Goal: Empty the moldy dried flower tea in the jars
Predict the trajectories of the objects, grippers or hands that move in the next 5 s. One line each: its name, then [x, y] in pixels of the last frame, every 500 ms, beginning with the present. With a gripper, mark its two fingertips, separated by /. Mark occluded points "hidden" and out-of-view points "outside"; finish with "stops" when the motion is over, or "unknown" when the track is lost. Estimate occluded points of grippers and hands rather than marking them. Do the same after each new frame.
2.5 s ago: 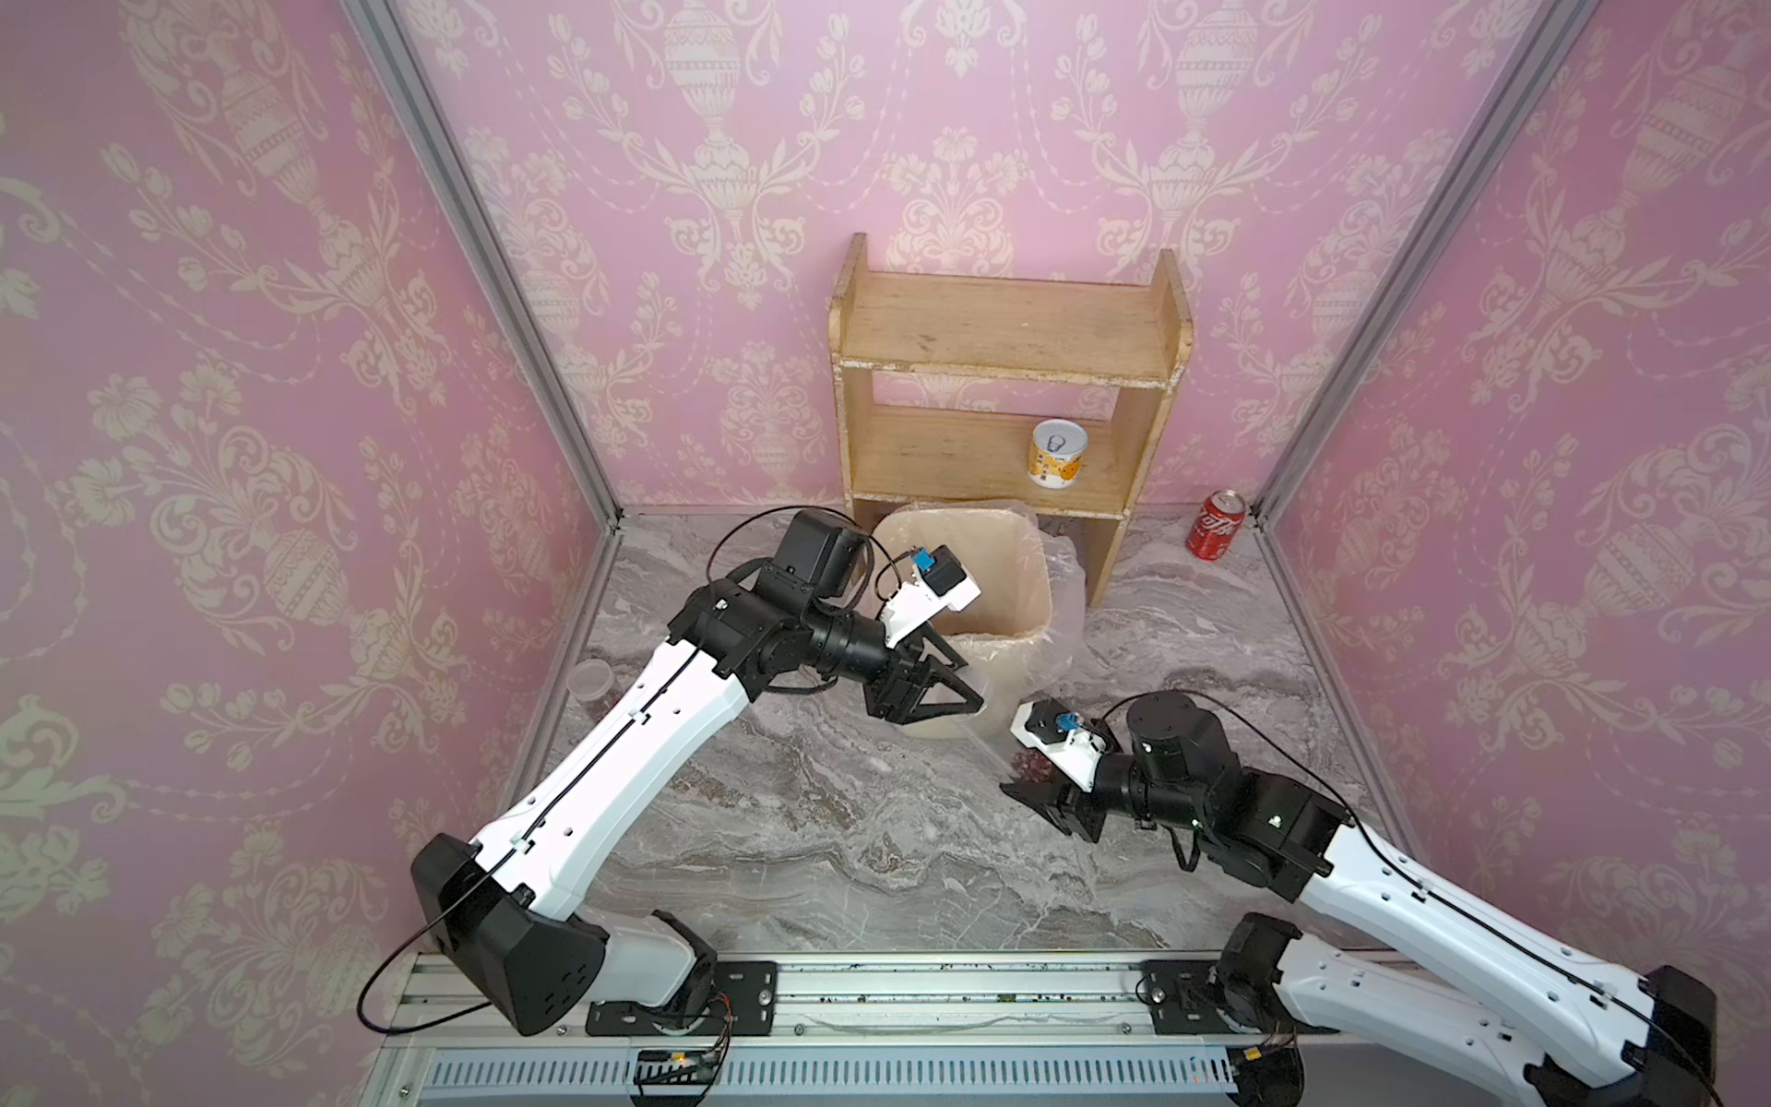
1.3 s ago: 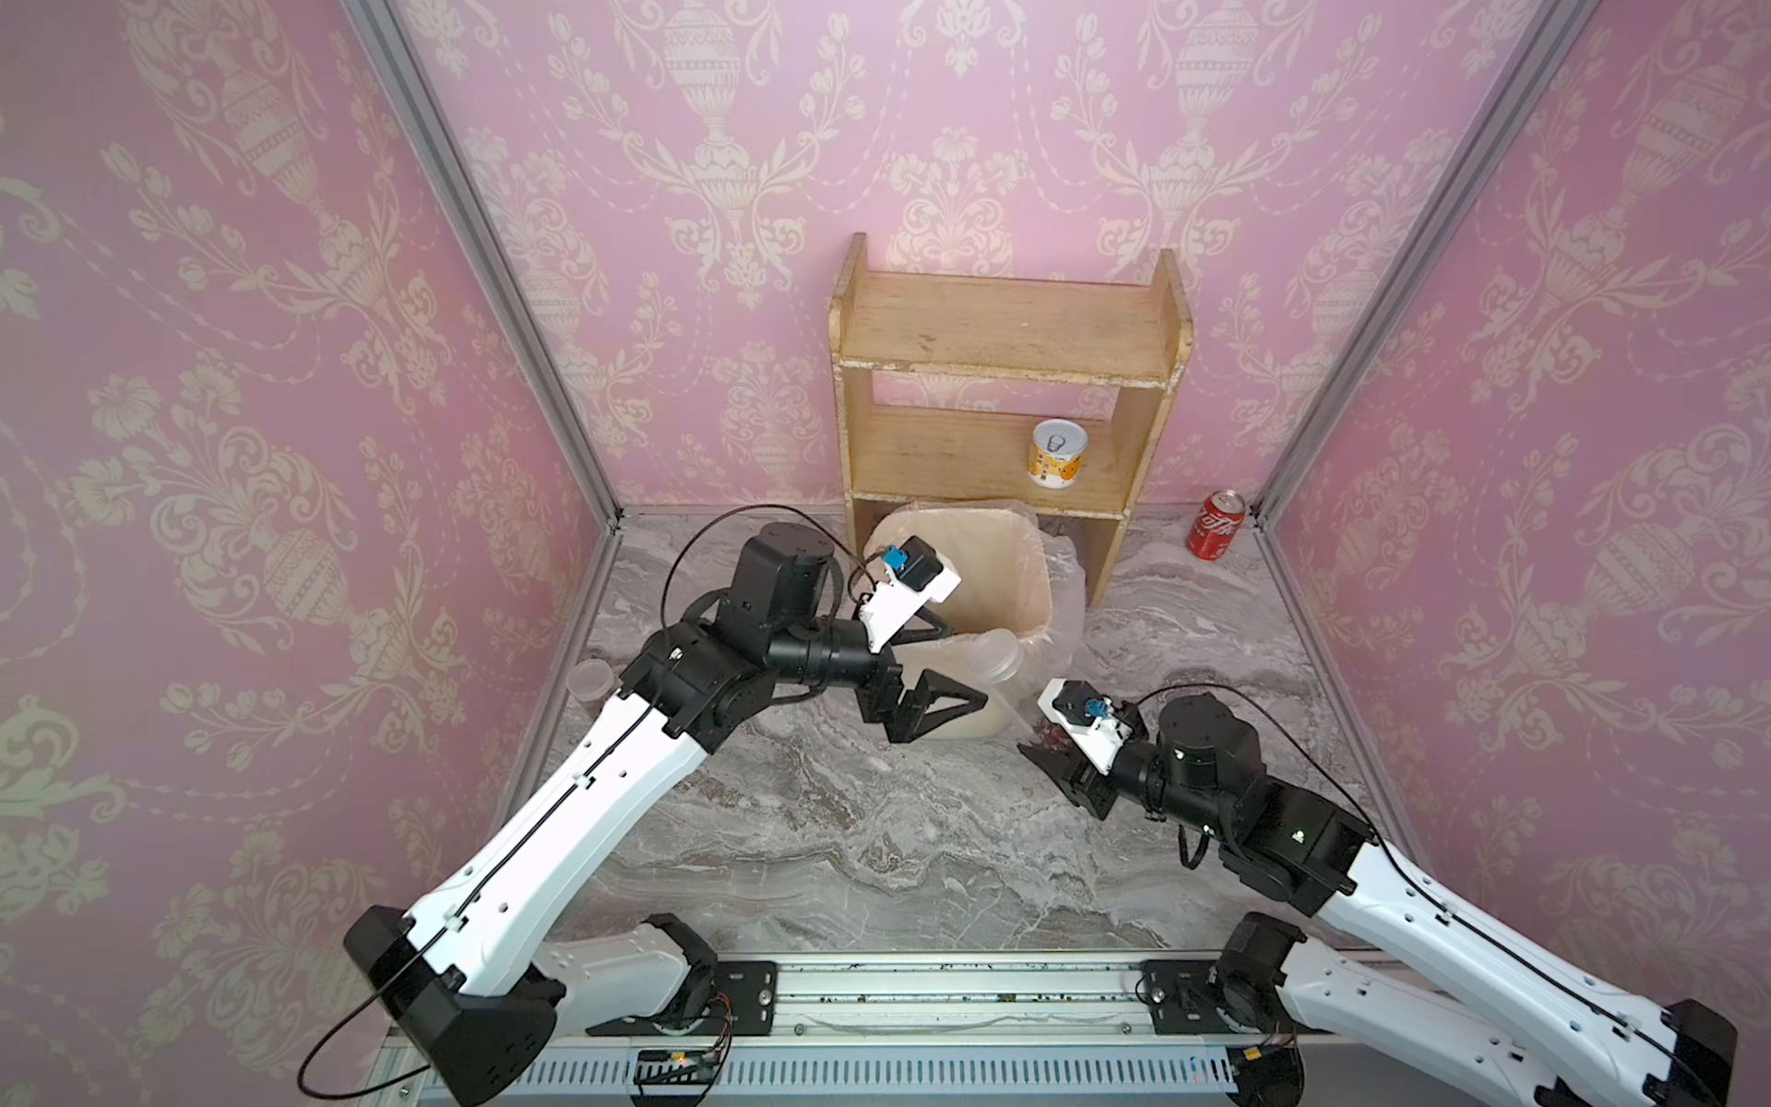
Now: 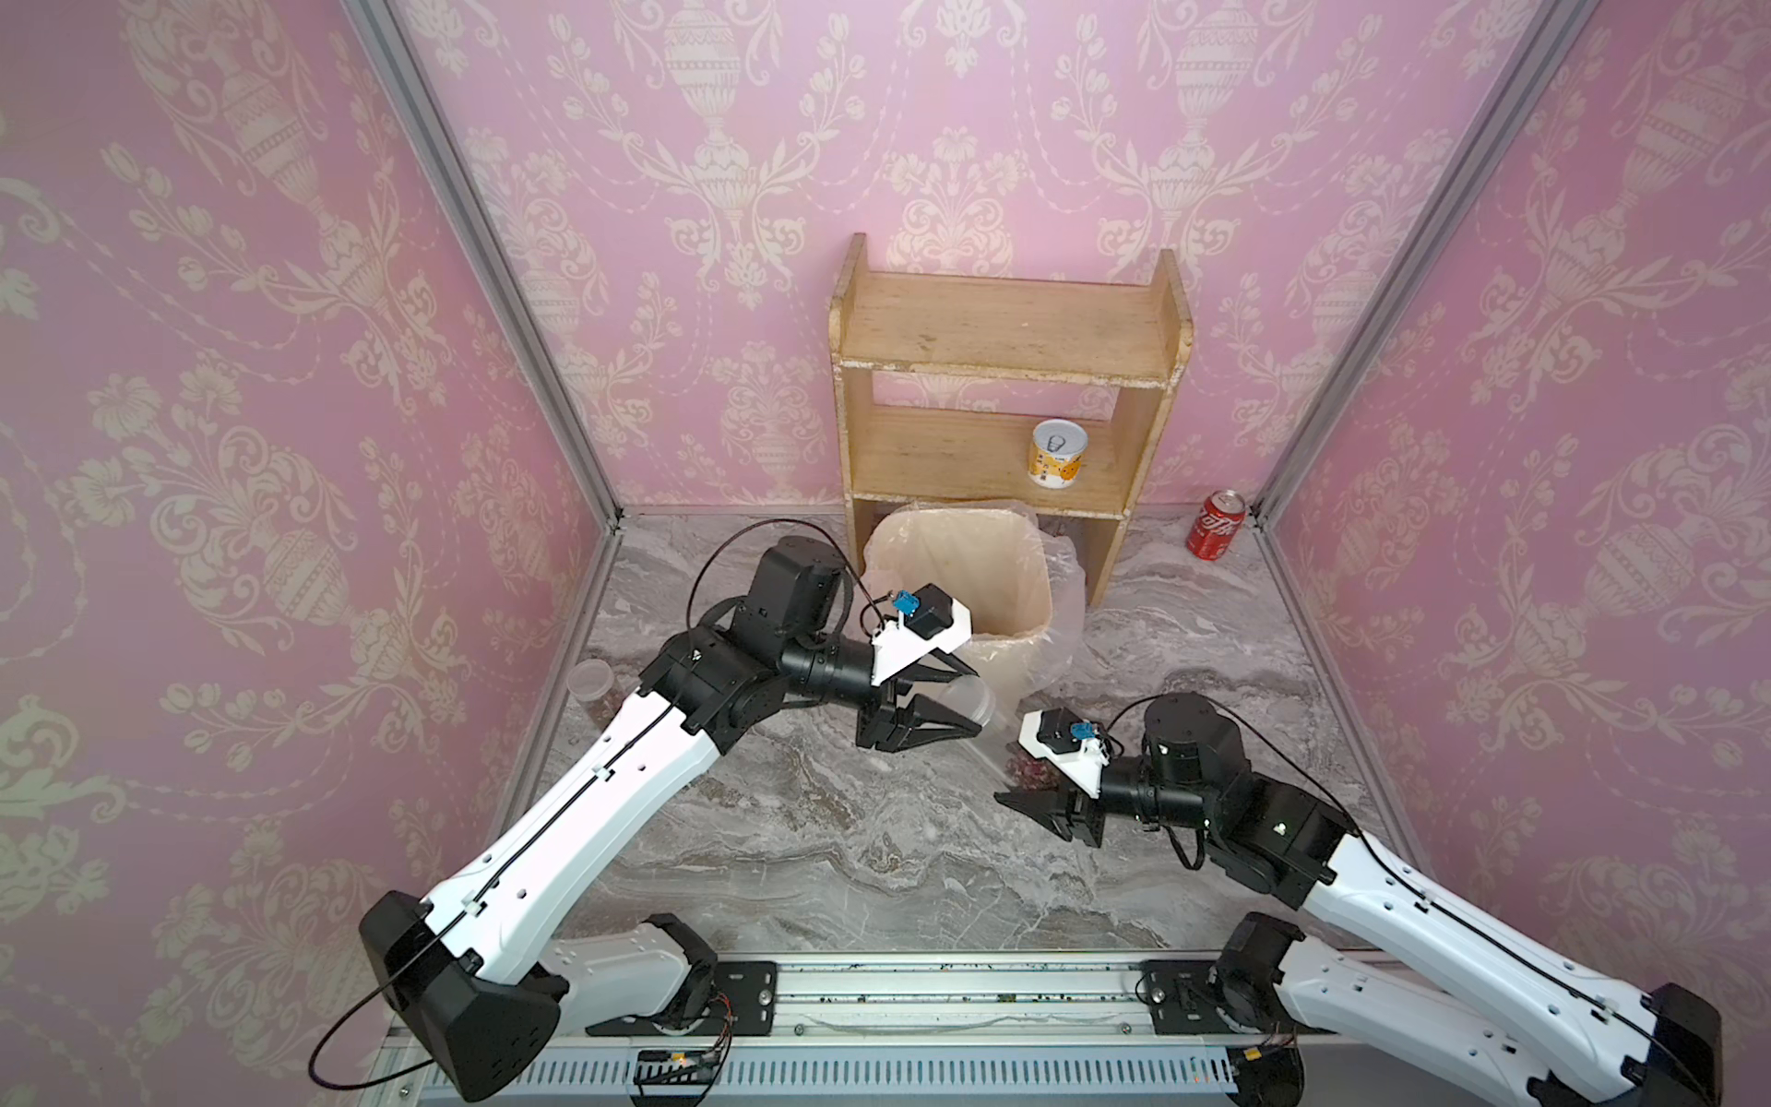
clear plastic jar: [1007, 736] [1024, 697] [1027, 689] [1018, 710] [1009, 730] [1007, 733] [1013, 720] [1020, 698] [1016, 701] [1010, 715] [1002, 725]
clear plastic jar lid: [971, 697] [999, 650] [1005, 639] [994, 664] [980, 687] [977, 691] [985, 675] [995, 651] [989, 654] [979, 670] [971, 684]
robot's left gripper: [974, 679]/[977, 727] [982, 630]/[1009, 650] [974, 627]/[1014, 638] [969, 620]/[1004, 683] [973, 661]/[988, 727] [971, 674]/[982, 722] [974, 661]/[996, 688] [966, 644]/[1000, 648] [972, 627]/[1022, 652] [964, 653]/[981, 724] [967, 667]/[976, 721]
robot's right gripper: [995, 795]/[1006, 749] [1011, 735]/[1035, 697] [1012, 724]/[1038, 688] [1002, 752]/[1023, 711] [992, 784]/[1005, 739] [992, 786]/[1005, 742] [999, 768]/[1017, 727] [1005, 738]/[1029, 700] [1000, 737]/[1023, 698] [989, 768]/[1005, 725] [986, 778]/[1000, 734]

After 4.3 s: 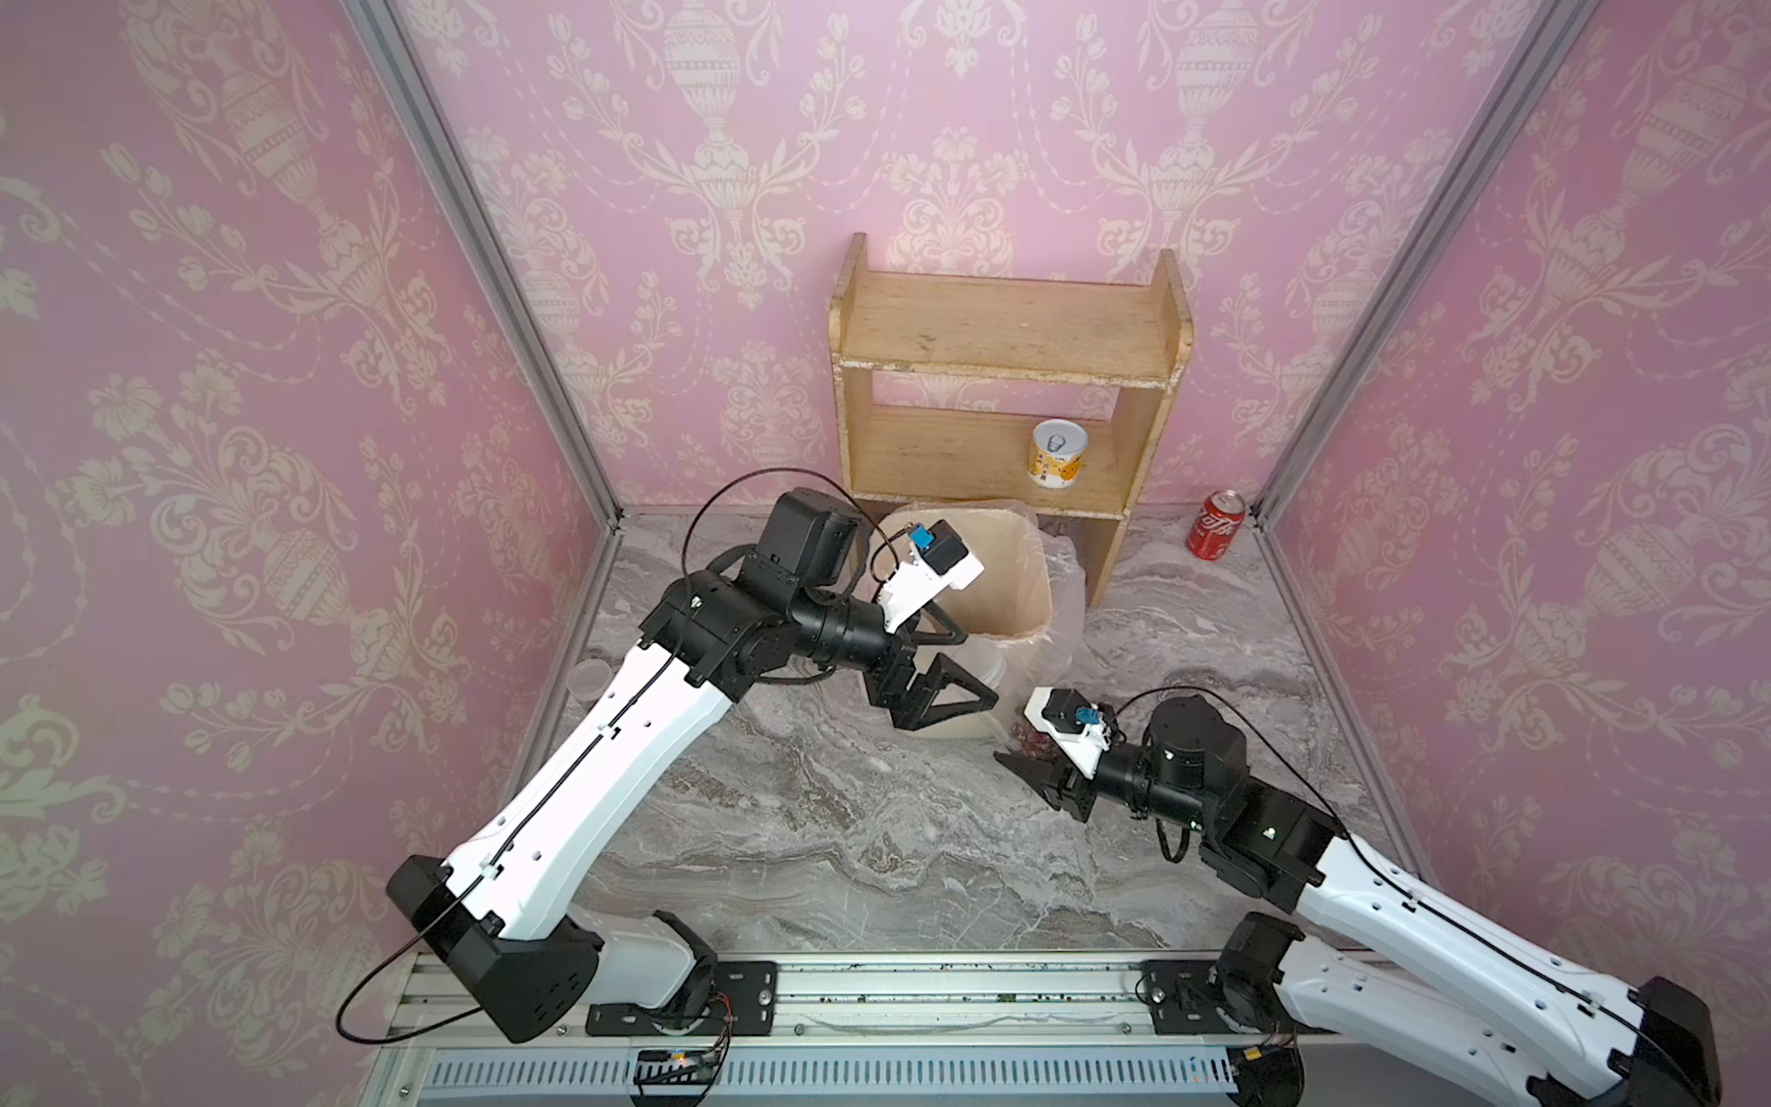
robot's left gripper: [964, 639]/[992, 701] [966, 664]/[976, 728] [969, 671]/[976, 713] [967, 649]/[990, 671] [957, 635]/[993, 639] [958, 610]/[1013, 628] [960, 634]/[976, 691] [964, 652]/[972, 700] [965, 654]/[972, 689] [961, 642]/[983, 662] [953, 634]/[988, 635]

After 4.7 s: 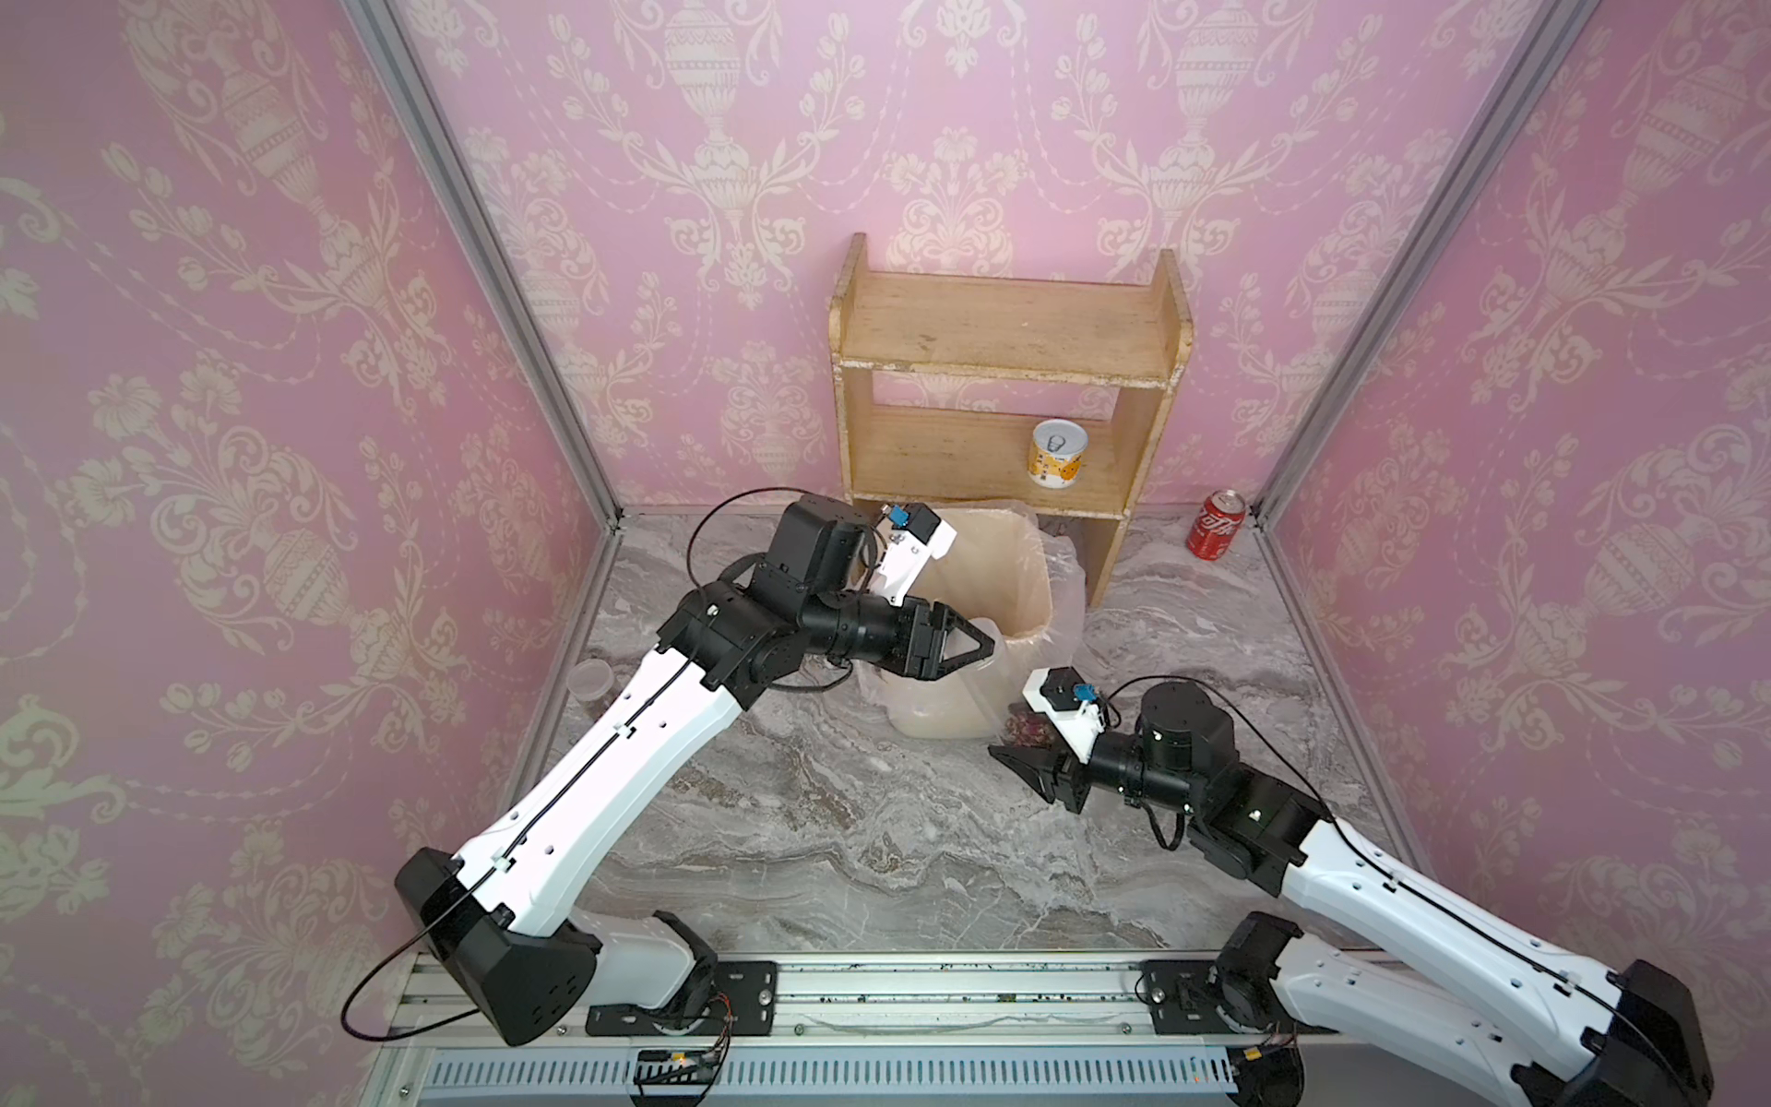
clear plastic jar lid: [980, 645] [978, 650] [977, 655] [972, 669] [966, 675] [963, 673] [969, 661] [982, 634] [990, 619] [976, 611] [951, 599]
robot's left gripper: [959, 638]/[990, 647] [957, 630]/[992, 632] [956, 614]/[997, 662] [956, 637]/[961, 709] [967, 645]/[967, 703] [963, 648]/[969, 700] [965, 649]/[975, 682] [963, 623]/[998, 628] [960, 619]/[997, 619] [959, 605]/[995, 605] [945, 585]/[983, 592]
robot's right gripper: [988, 749]/[1007, 711] [988, 740]/[1009, 703] [988, 753]/[1005, 712] [985, 783]/[994, 737] [981, 787]/[989, 743] [981, 783]/[988, 739] [982, 773]/[993, 731] [993, 730]/[1016, 695] [995, 725]/[1020, 690] [996, 727]/[1020, 691] [993, 744]/[1014, 704]

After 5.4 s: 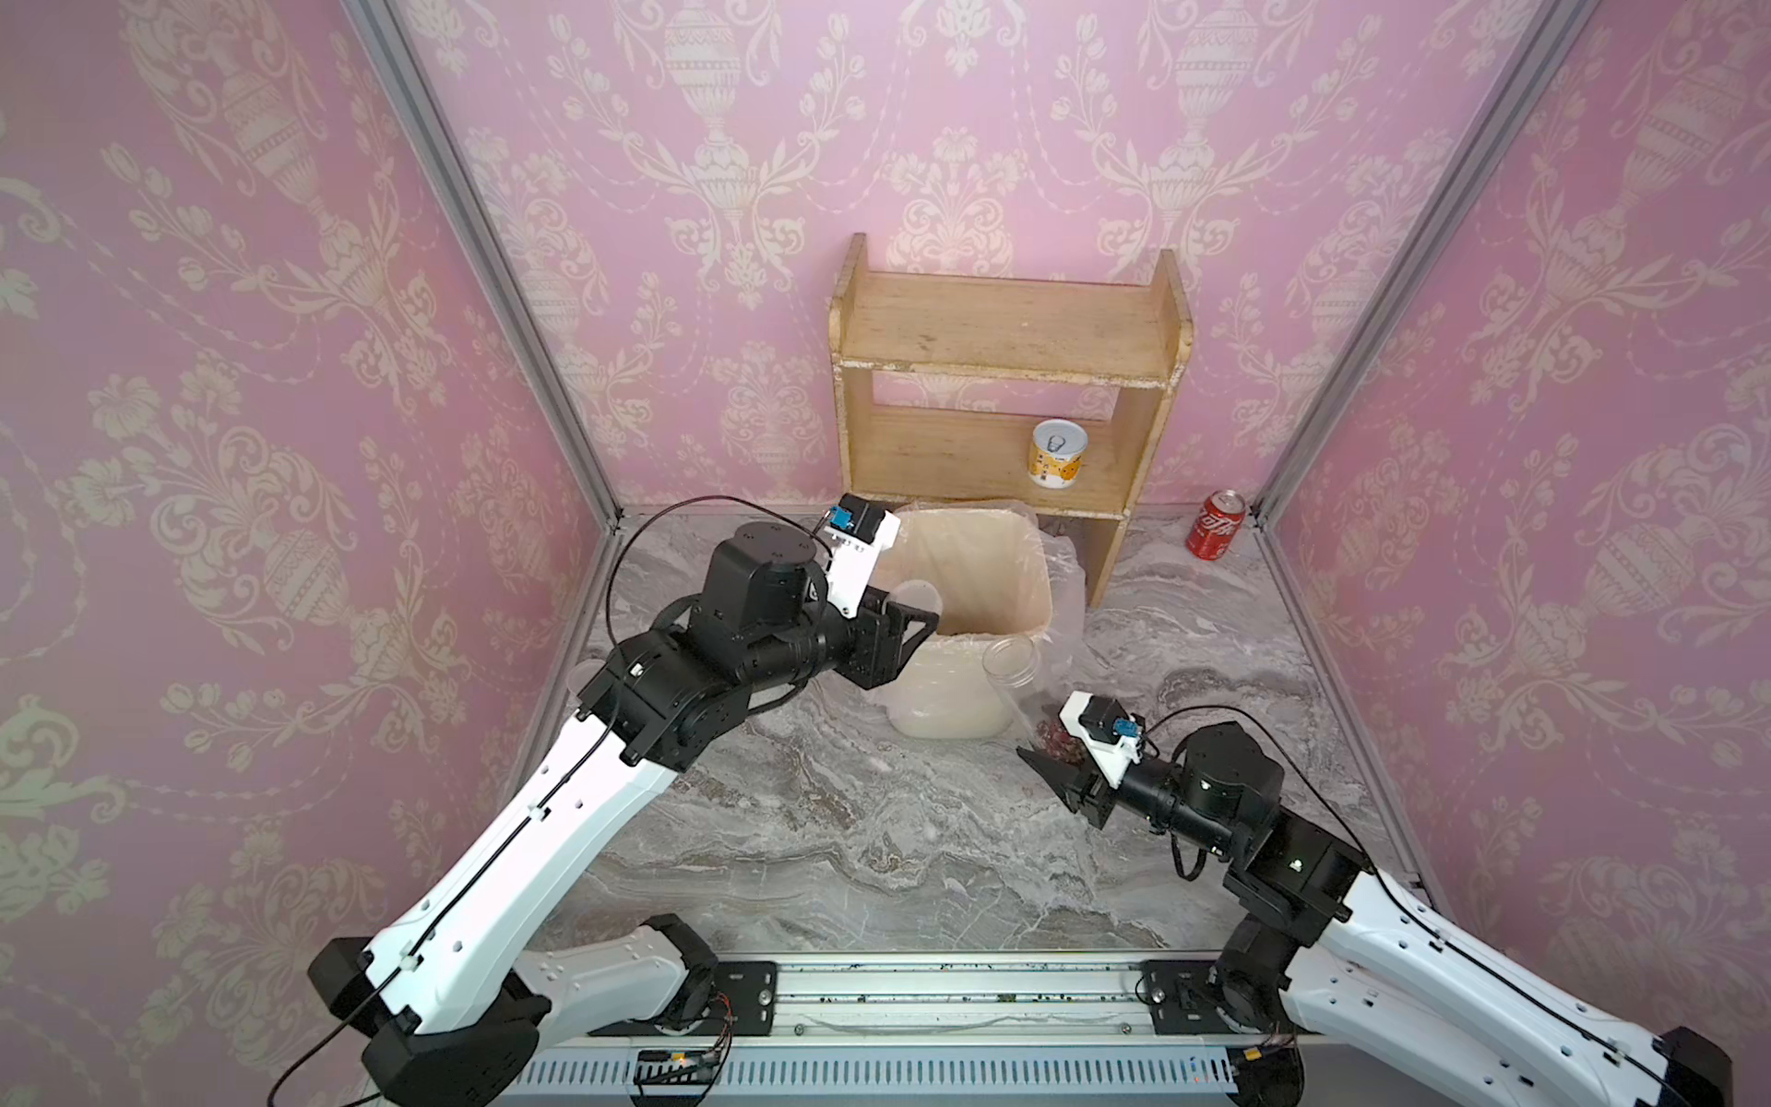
clear plastic jar: [1040, 703] [1068, 694] [1086, 689] [1088, 689] [1088, 689] [1088, 689] [1079, 660] [1065, 611] [1051, 562] [1038, 549] [1037, 565]
clear plastic jar lid: [916, 606] [956, 694] [981, 764] [984, 796] [989, 804] stops
robot's left gripper: [896, 602]/[934, 622] [936, 686]/[970, 713] [955, 745]/[986, 776] [955, 770]/[984, 800] [959, 770]/[988, 799] [956, 771]/[990, 802] [958, 759]/[1006, 805] [948, 722]/[1009, 785] [813, 630]/[890, 661] [769, 624]/[845, 648] [772, 628]/[847, 655]
robot's right gripper: [1017, 748]/[1041, 709] [1037, 732]/[1066, 695] [1054, 730]/[1085, 693] [1052, 731]/[1083, 695] [1052, 734]/[1082, 697] [1052, 735]/[1082, 699] [1052, 729]/[1083, 692] [1056, 690]/[1089, 654] [1060, 621]/[1095, 588] [1060, 599]/[1086, 561] [1089, 597]/[1107, 555]

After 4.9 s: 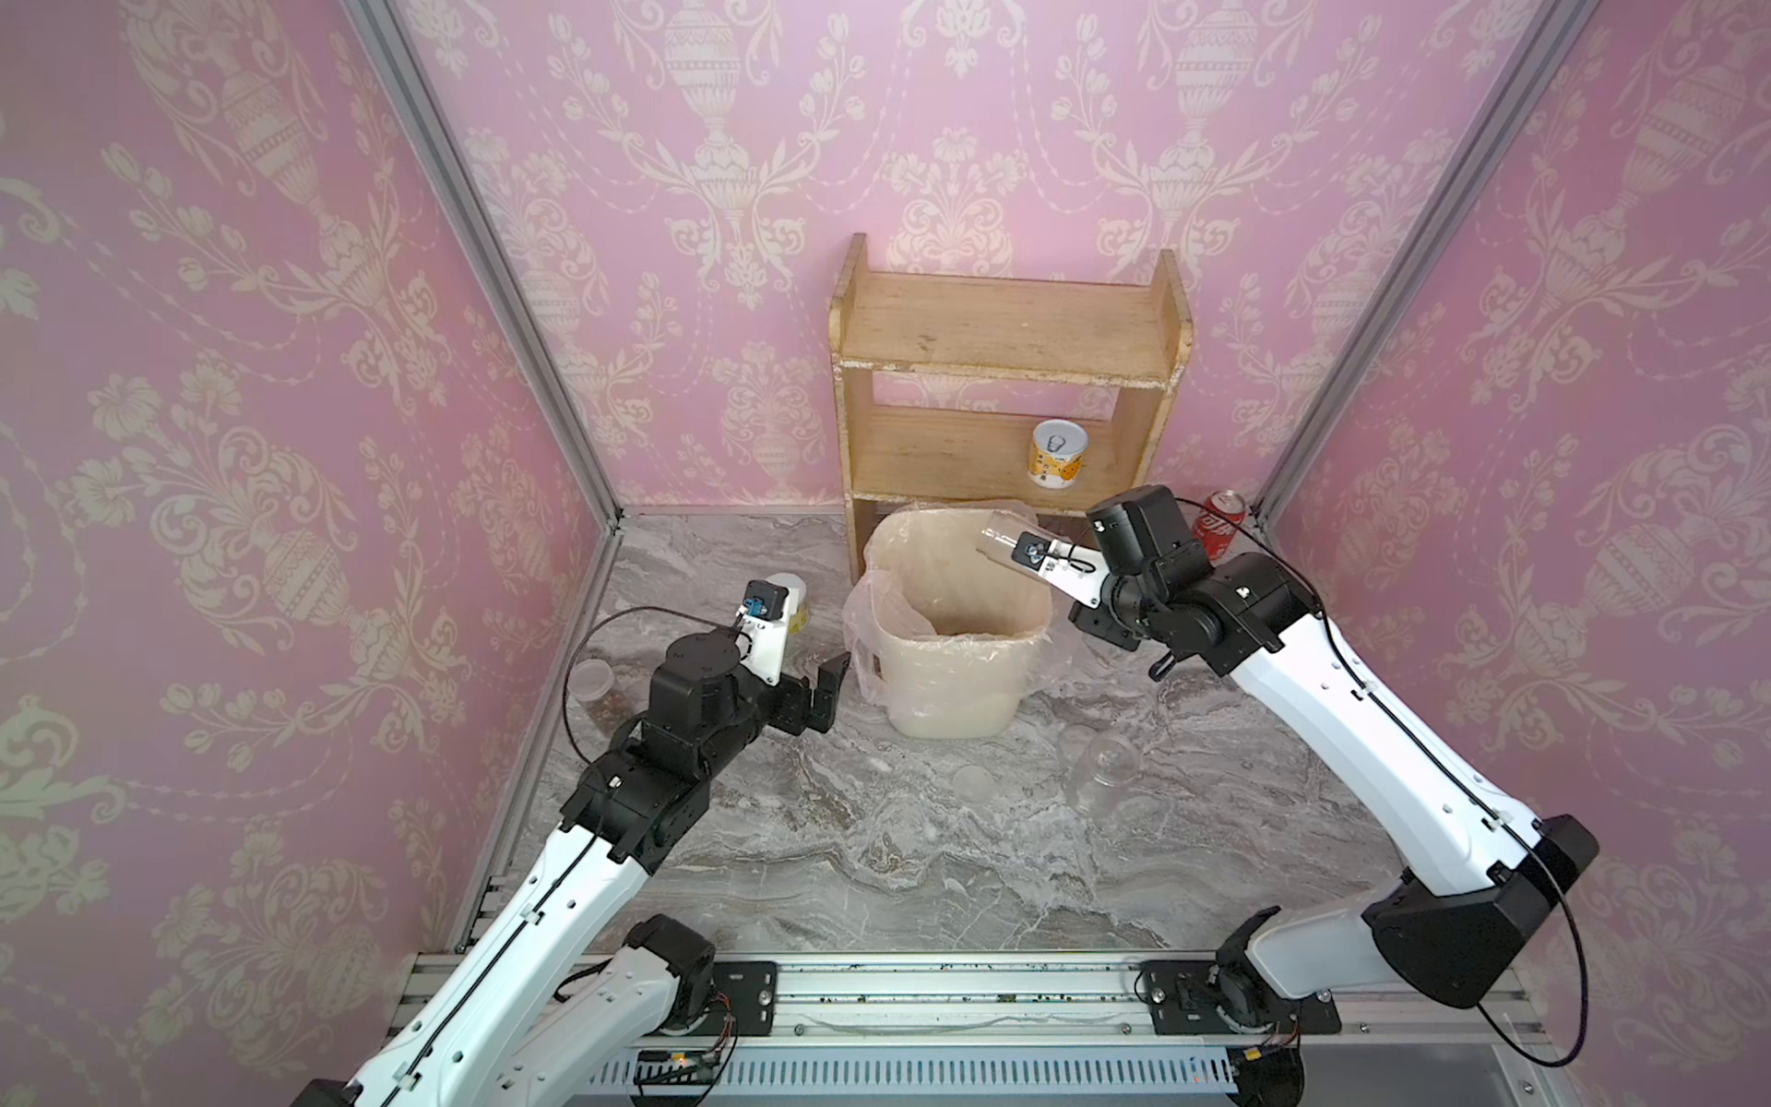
robot's right gripper: [1085, 600]/[1105, 559] [1094, 591]/[1103, 547] [1102, 584]/[1105, 539] [1110, 579]/[1106, 534] [1110, 574]/[1100, 530] [1108, 565]/[1096, 521] [1106, 564]/[1091, 521] [1100, 563]/[1081, 522] stops

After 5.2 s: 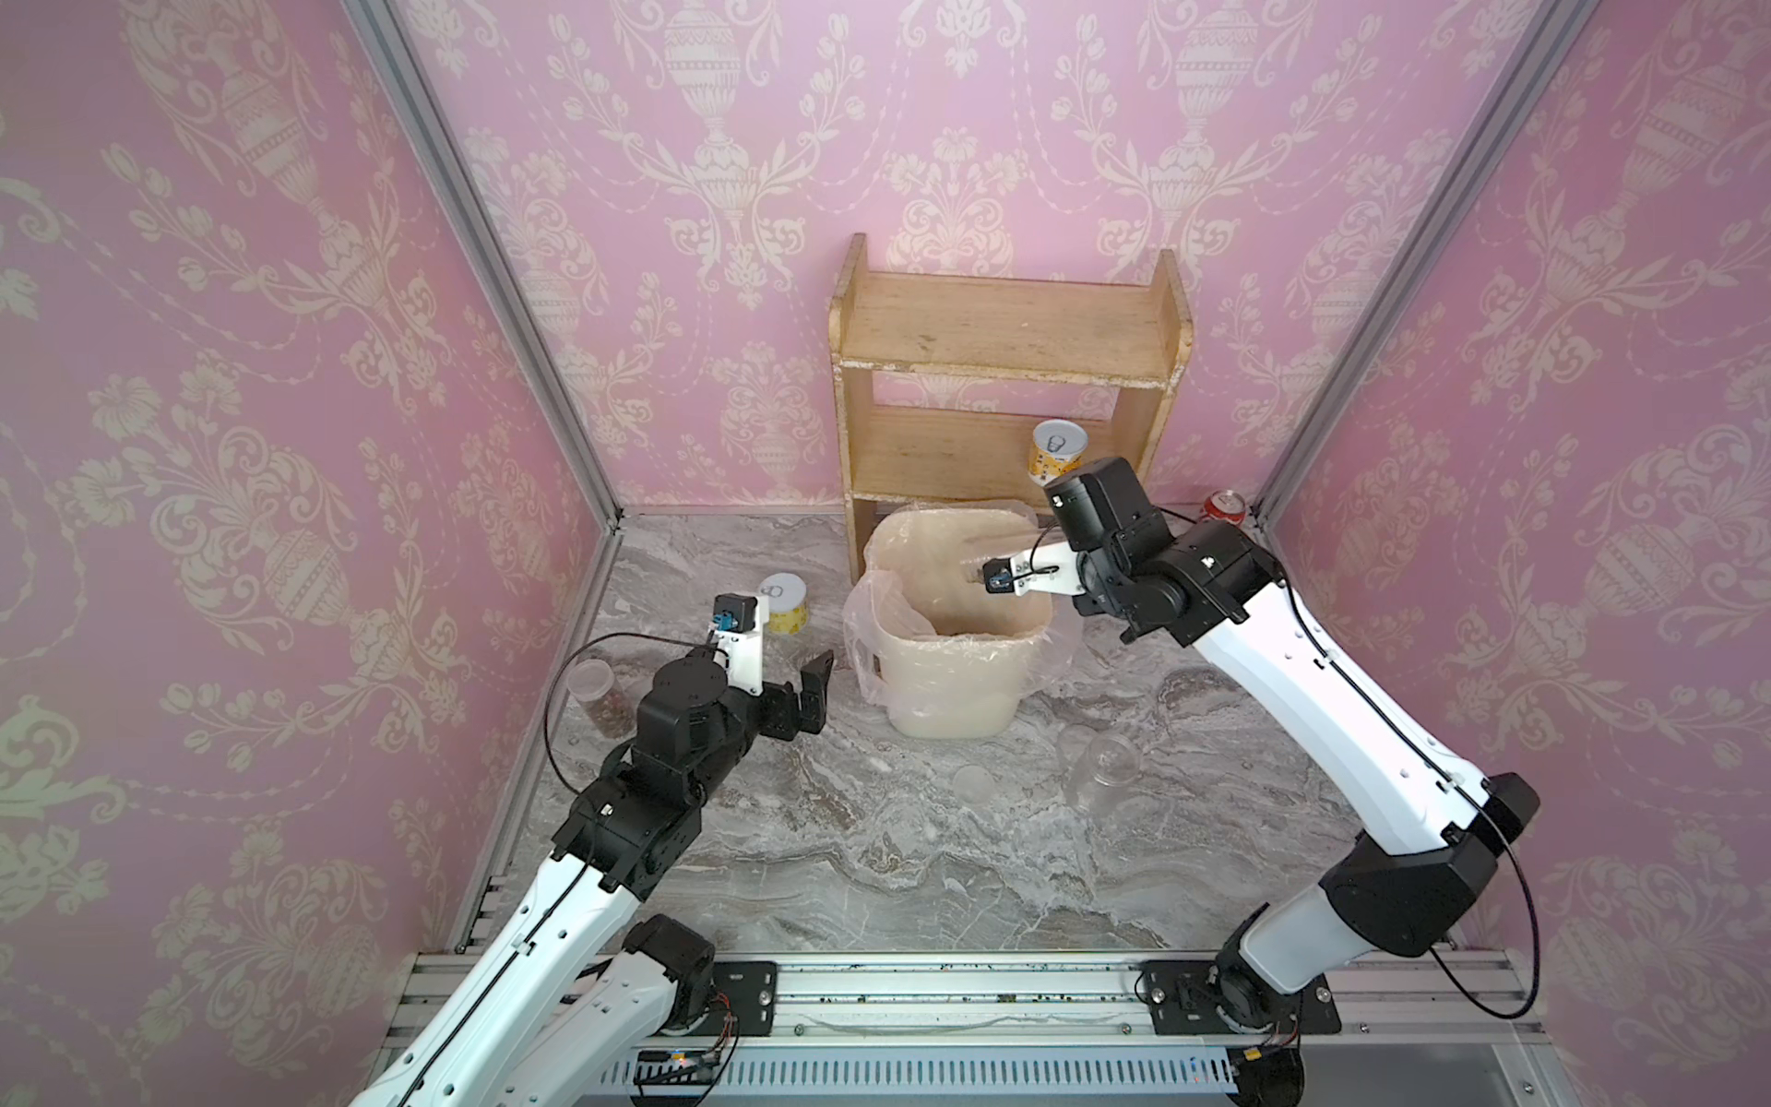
clear plastic jar: [1029, 570] [1041, 569] [1035, 567] [1029, 565] [1025, 562] [1021, 556] [1023, 557] [1032, 562] [1039, 530] [1046, 520] [1042, 513]
robot's left gripper: [755, 640]/[832, 655] [804, 608]/[870, 606] [873, 559]/[912, 529] [943, 548]/[986, 517] [982, 557]/[1030, 532] [1001, 543]/[1031, 527] [1002, 540]/[1031, 524] [983, 532]/[1010, 512] [980, 507]/[1000, 482] stops
robot's right gripper: [1093, 564]/[1087, 519] [1092, 593]/[1107, 548] [1064, 606]/[1085, 562] [1056, 609]/[1078, 566] [1050, 613]/[1072, 571] [1043, 611]/[1066, 571] [1043, 612]/[1067, 570] [1046, 627]/[1093, 555] [1098, 560]/[1163, 561] [1105, 529]/[1116, 581] [1095, 496]/[1089, 548]

